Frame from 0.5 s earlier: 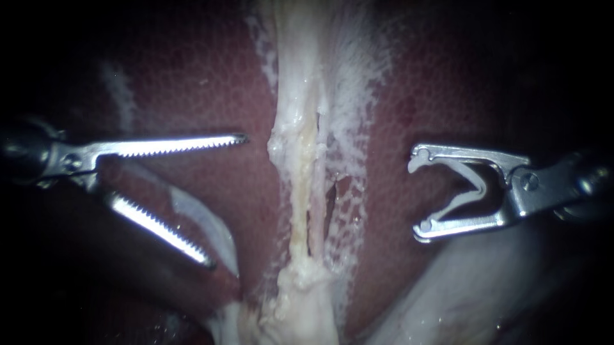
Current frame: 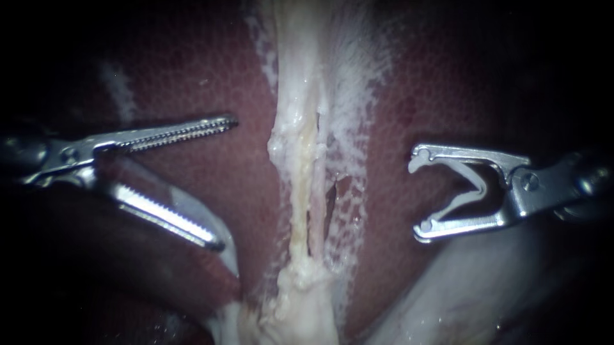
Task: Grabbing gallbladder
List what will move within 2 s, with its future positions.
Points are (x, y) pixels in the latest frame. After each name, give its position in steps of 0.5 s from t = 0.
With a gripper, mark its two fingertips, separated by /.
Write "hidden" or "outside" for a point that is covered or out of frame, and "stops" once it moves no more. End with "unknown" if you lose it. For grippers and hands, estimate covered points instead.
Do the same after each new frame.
left gripper: (236, 122)/(224, 247) (272, 119)/(276, 224) (279, 124)/(284, 196) (286, 129)/(291, 168) (292, 133)/(297, 146)

